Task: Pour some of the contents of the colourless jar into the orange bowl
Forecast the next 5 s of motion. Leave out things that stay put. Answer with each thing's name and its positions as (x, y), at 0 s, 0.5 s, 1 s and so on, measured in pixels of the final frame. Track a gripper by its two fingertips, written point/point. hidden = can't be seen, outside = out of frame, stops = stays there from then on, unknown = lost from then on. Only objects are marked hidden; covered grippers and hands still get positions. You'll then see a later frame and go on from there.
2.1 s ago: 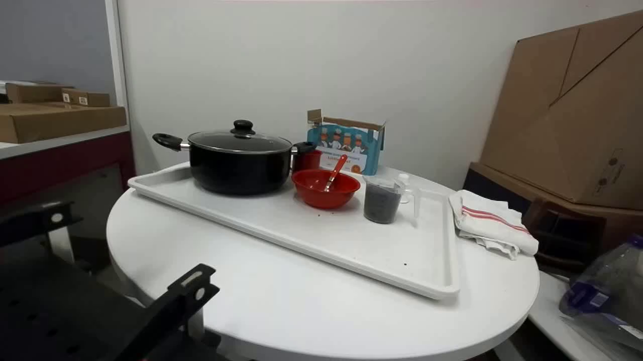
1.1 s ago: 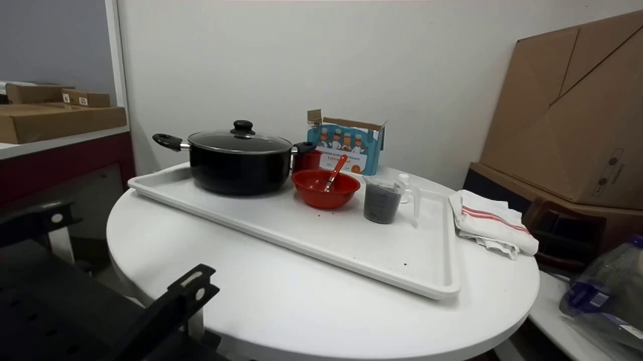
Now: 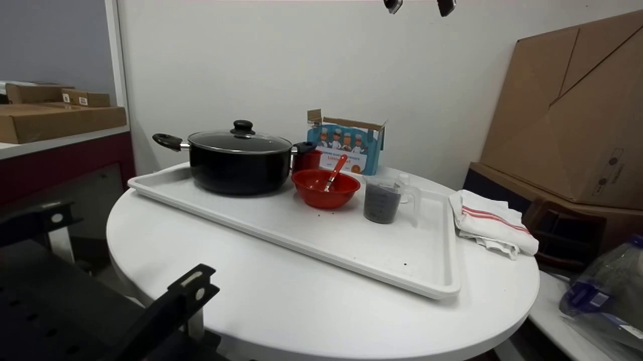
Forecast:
gripper: (450, 13)/(402, 10) (487, 1)/outside outside (490, 15)/outside (481, 69)/(464, 50) (463, 106)/(453, 97) (446, 120)/(438, 118) (428, 137)/(421, 139) (426, 160)/(421, 163) (420, 174)/(417, 177) (422, 180)/(421, 184)

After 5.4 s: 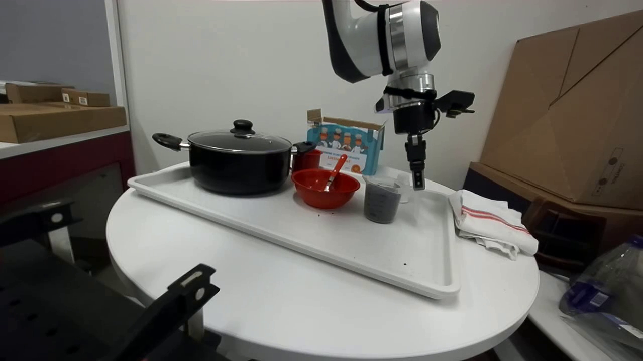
clear measuring jar with dark contents: (384, 200) (380, 199) (377, 199) (376, 198) (376, 198) (376, 198) (374, 196) (370, 193) (377, 170) (387, 132) (356, 132)
gripper: (418, 185)/(419, 190) (407, 195)/(409, 200) (401, 200)/(402, 202) (399, 197)/(401, 200) (394, 189)/(397, 195) (402, 188)/(405, 193) (404, 193)/(406, 195) (398, 191)/(400, 193) (404, 167)/(406, 169) (415, 118)/(418, 117) (379, 113)/(381, 110)

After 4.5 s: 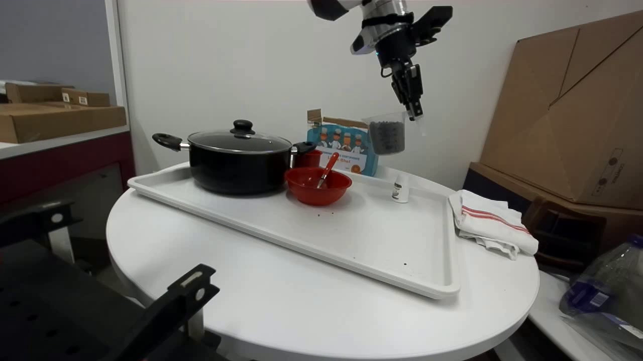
clear measuring jar with dark contents: (389, 132) (358, 132) (360, 131) (359, 128) (351, 124) (351, 125) (353, 126) (356, 130) (360, 136) (363, 142) (361, 146)
gripper: (416, 120)/(420, 119) (381, 112)/(383, 110) (375, 109)/(376, 109) (375, 100)/(376, 99) (357, 95)/(360, 95) (357, 97)/(360, 96) (358, 95)/(361, 95) (361, 100)/(364, 99) (367, 106)/(368, 106) (377, 112)/(377, 112) (386, 121)/(384, 121)

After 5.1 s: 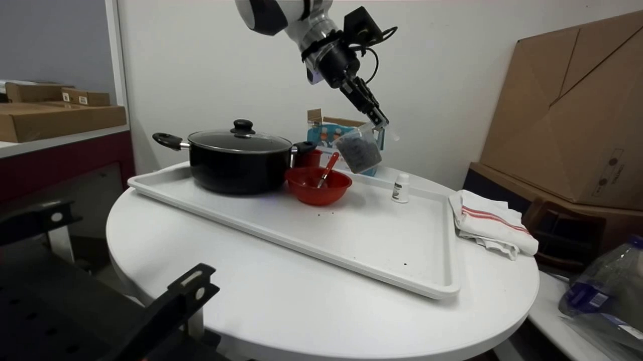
clear measuring jar with dark contents: (361, 147) (373, 152) (382, 155) (383, 165) (385, 182) (383, 197) (382, 202) stops
gripper: (385, 125)/(383, 125) (392, 137)/(388, 137) (422, 138)/(418, 138) (411, 156)/(405, 156) (423, 175)/(417, 175) (411, 196)/(405, 197) (415, 196)/(403, 198) (412, 166)/(391, 169) (397, 107)/(368, 106) (389, 67)/(345, 63) (351, 62)/(306, 57)

